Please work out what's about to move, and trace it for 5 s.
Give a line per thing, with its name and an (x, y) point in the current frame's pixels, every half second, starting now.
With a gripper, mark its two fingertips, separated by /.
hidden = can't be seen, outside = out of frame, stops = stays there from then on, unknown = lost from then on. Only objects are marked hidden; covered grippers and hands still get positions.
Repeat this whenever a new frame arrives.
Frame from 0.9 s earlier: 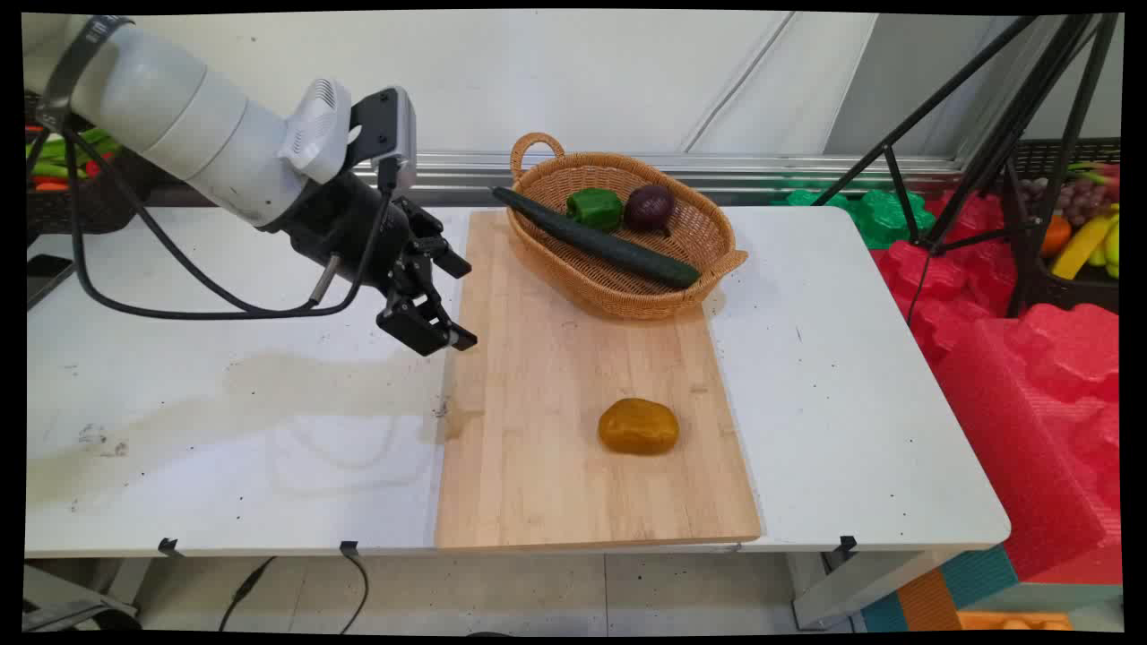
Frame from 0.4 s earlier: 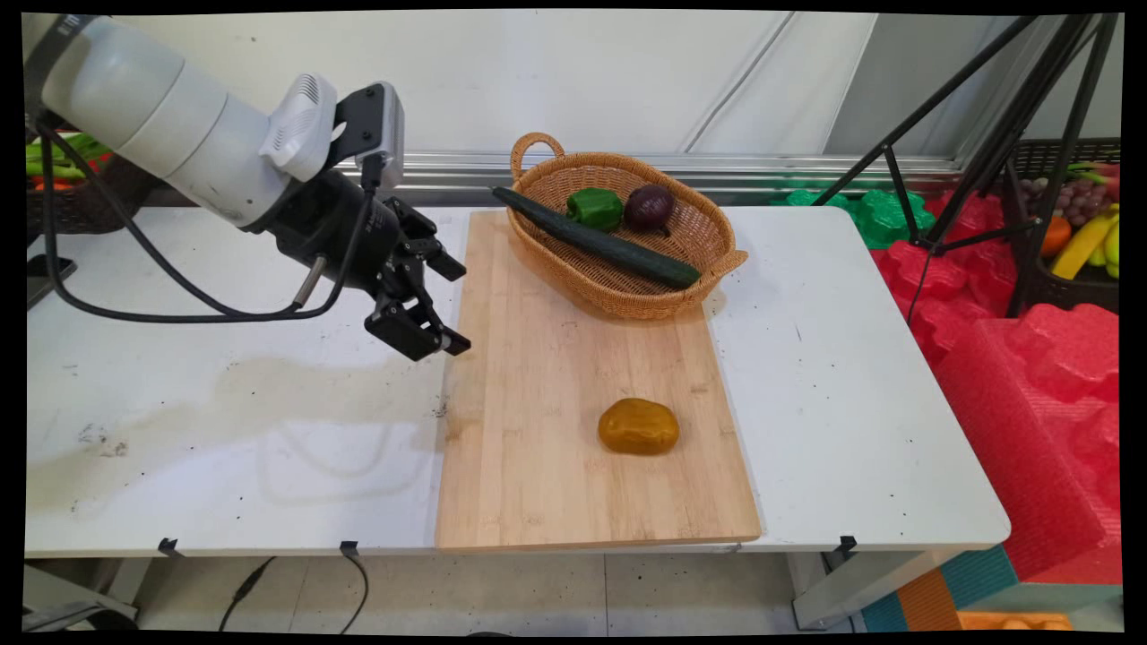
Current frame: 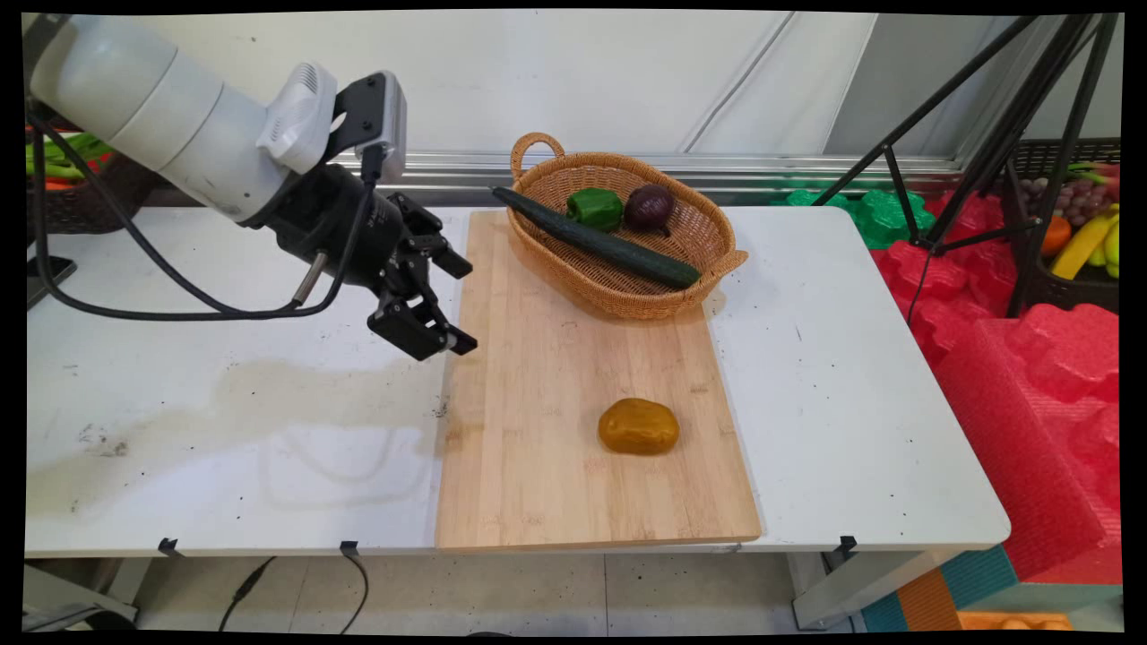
yellow-brown potato: (638, 426) (638, 426) (638, 426) (638, 426) (638, 426) (638, 426) (638, 426) (638, 428) (626, 405) (614, 336) (604, 251)
black robot gripper: (473, 346)/(470, 269) (505, 358)/(499, 276) (548, 383)/(543, 299) (578, 407)/(574, 326) (607, 431)/(604, 353) (633, 451)/(631, 377) (643, 460)/(639, 388) (647, 457)/(642, 403) (636, 432)/(631, 384) (626, 363)/(619, 317) (617, 278)/(607, 237)

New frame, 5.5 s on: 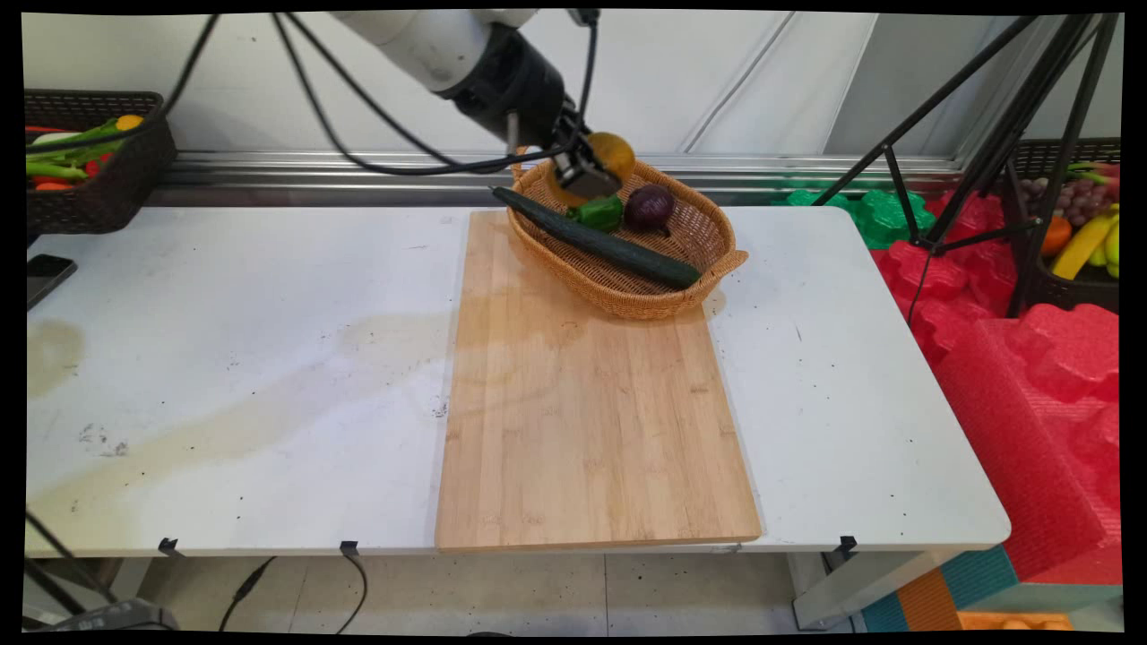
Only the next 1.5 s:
yellow-brown potato: (593, 161) (621, 180) (650, 200) (672, 215)
black robot gripper: (608, 188)/(595, 150) (634, 203)/(621, 169) (661, 219)/(646, 188) (683, 231)/(667, 202)

